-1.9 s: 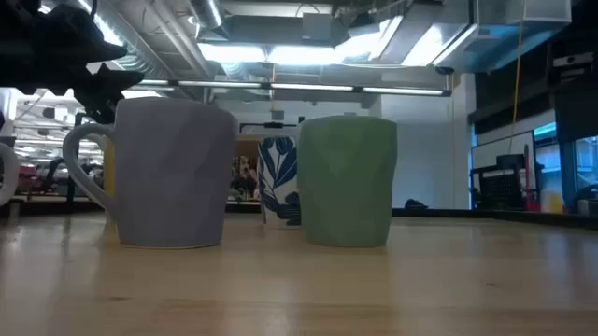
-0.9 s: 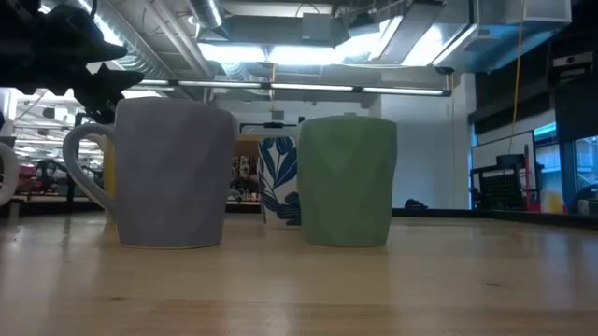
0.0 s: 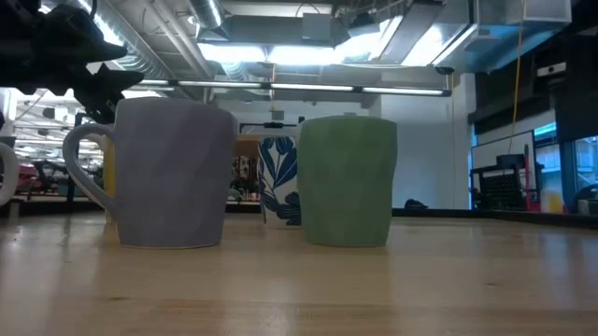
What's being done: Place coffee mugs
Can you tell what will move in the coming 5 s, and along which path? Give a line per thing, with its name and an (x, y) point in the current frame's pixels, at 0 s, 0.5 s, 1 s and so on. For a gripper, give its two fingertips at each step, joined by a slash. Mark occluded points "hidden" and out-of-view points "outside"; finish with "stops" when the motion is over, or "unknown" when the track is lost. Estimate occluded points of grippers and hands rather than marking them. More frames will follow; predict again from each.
robot's left gripper: (140, 75)/(124, 54) (144, 78)/(130, 58) (146, 76)/(135, 53) (155, 70)/(148, 48) (154, 29)/(145, 4) outside outside outside (154, 37)/(160, 7) (158, 87)/(174, 70) (147, 122)/(163, 117)
robot's right gripper: outside/(574, 39) (550, 30)/(525, 50) (515, 51)/(501, 68) (515, 51)/(501, 68) (515, 51)/(501, 68) (512, 53)/(499, 70) (497, 29)/(490, 45) outside outside outside outside

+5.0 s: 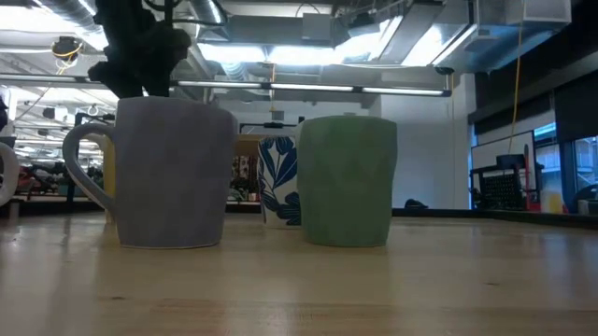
yellow mug with white handle: (136, 175) (136, 175) (133, 174) (123, 172) (124, 170) (129, 158) (145, 124) (162, 90) (181, 65) (209, 71) (237, 78)
robot's left gripper: (147, 122)/(163, 117) (130, 146)/(139, 145) (121, 167)/(126, 166) (125, 166)/(126, 166) (125, 166)/(125, 166) (130, 157)/(131, 157) (134, 146)/(135, 146) (136, 127)/(138, 126) (180, 69)/(181, 67) (211, 37)/(213, 35) (240, 64)/(241, 63)
robot's right gripper: outside outside outside (461, 1)/outside (462, 8)/(473, 5) stops

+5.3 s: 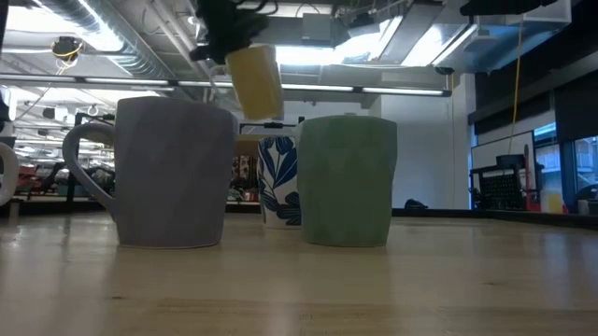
yellow mug with white handle: (254, 82) (215, 88) (188, 96) (172, 105) (179, 116) stops
robot's left gripper: (242, 85)/(243, 84) (200, 92)/(201, 92) (168, 92)/(169, 92) (155, 98)/(157, 98) (166, 112)/(167, 112) (169, 112)/(170, 112) (169, 112)/(174, 112) (169, 111)/(177, 110) (168, 102)/(178, 100) (176, 89)/(185, 87) (203, 68)/(209, 65)

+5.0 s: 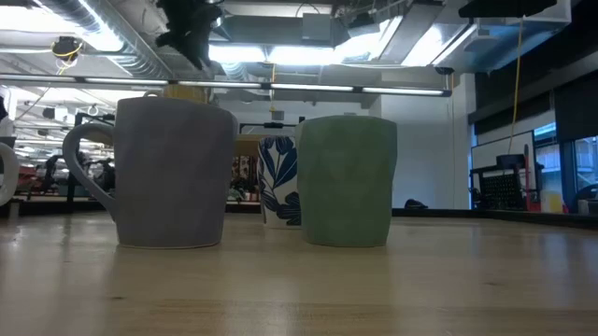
robot's left gripper: (203, 68)/(209, 65) (233, 56)/(233, 56) (238, 91)/(238, 91) (222, 91)/(222, 91) (208, 89)/(208, 89) (198, 38)/(198, 38) (167, 16)/(167, 16) (160, 9)/(160, 9) (157, 10)/(157, 10) (157, 10)/(157, 10) (177, 54)/(177, 54)
robot's right gripper: (460, 13)/(470, 7) (460, 13)/(470, 7) (461, 16)/(470, 10) (461, 20)/(470, 14) (457, 13)/(464, 11) (368, 21)/(371, 24) (249, 37)/(249, 37) (209, 62)/(209, 62) (204, 86)/(204, 86) (211, 98)/(211, 98) (241, 55)/(241, 55)

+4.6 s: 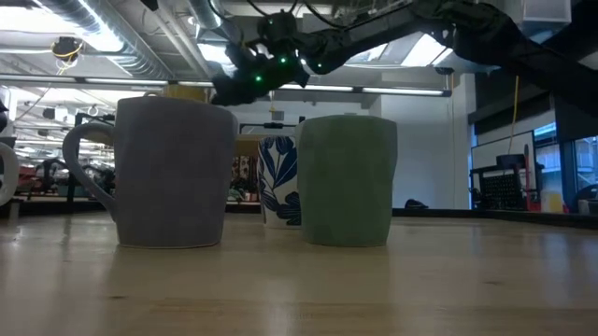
robot's left gripper: (157, 10)/(157, 10) (186, 62)/(186, 62) (154, 100)/(154, 100) (158, 72)/(158, 72) (156, 93)/(156, 93) (146, 95)/(146, 95) (144, 95)/(144, 95) (138, 94)/(138, 94) (151, 91)/(151, 91) (148, 98)/(148, 98) (135, 98)/(135, 98)
robot's right gripper: (212, 101)/(212, 101) (253, 52)/(253, 52) outside (318, 9)/(318, 9) (318, 10)/(318, 10) (314, 20)/(314, 20) (308, 30)/(308, 30) stops

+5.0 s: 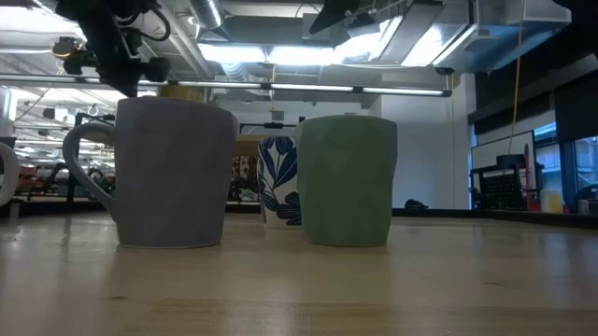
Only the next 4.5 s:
robot's left gripper: (135, 98)/(135, 98) (143, 97)/(143, 97) (164, 87)/(164, 87) (207, 81)/(207, 81) (217, 99)/(217, 99) (216, 106)/(216, 106) (210, 110)/(210, 110) (203, 111)/(203, 111) (193, 103)/(193, 103) (187, 90)/(187, 90)
robot's right gripper: (311, 33)/(311, 33) (313, 36)/(313, 36) (307, 45)/(307, 45) (307, 45)/(307, 45) (309, 47)/(309, 47) (311, 48)/(311, 48) (310, 47)/(310, 47) (309, 46)/(309, 46) (307, 44)/(307, 44) (272, 54)/(272, 54)

